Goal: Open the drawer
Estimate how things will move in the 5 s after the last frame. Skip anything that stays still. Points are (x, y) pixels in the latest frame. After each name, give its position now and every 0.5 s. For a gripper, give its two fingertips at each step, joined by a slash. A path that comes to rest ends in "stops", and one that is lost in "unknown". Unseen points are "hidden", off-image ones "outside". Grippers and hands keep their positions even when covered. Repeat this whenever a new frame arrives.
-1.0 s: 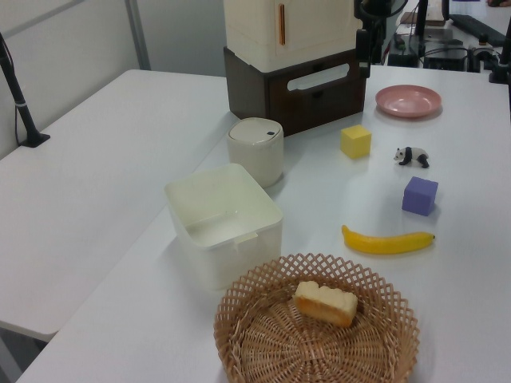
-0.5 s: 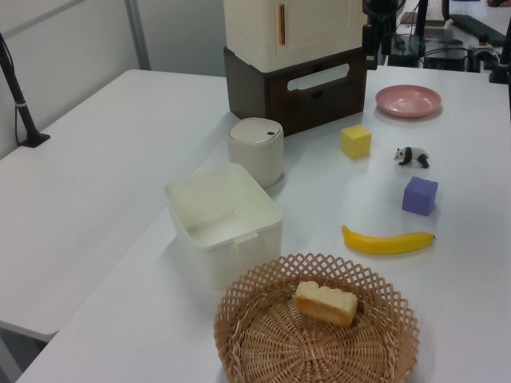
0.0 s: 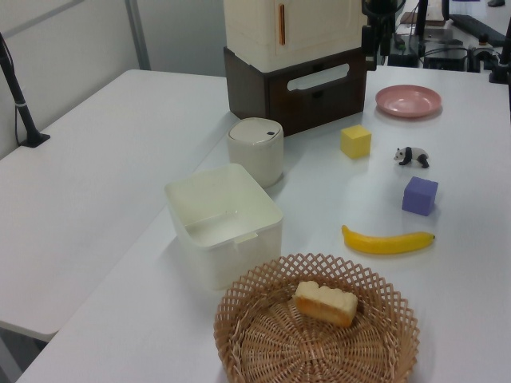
dark brown drawer with white handle: (303, 68) (303, 68) (303, 68) (303, 68) (303, 68) (303, 68) (303, 68) (303, 68) (303, 68) (306, 71) (319, 81)
gripper: (385, 55)/(372, 70) (385, 56)/(372, 70) (378, 65)/(369, 80) (357, 57)/(367, 72) (335, 45)/(351, 63) (318, 55)/(330, 77) (316, 72)/(324, 88) (317, 79)/(324, 92) (319, 82)/(321, 87) (320, 84)/(322, 88) (337, 97)/(339, 101)

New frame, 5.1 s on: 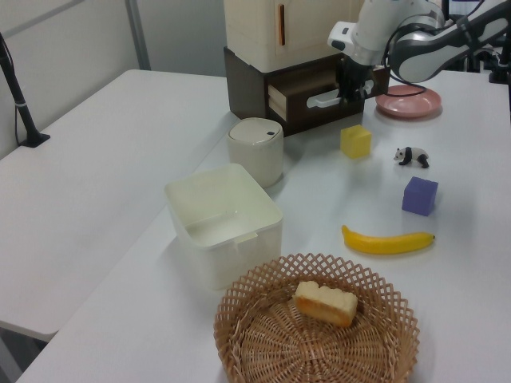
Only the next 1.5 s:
gripper: (340, 99)/(342, 103) (343, 102)/(347, 111) (339, 85)/(348, 111) (361, 70)/(357, 93)

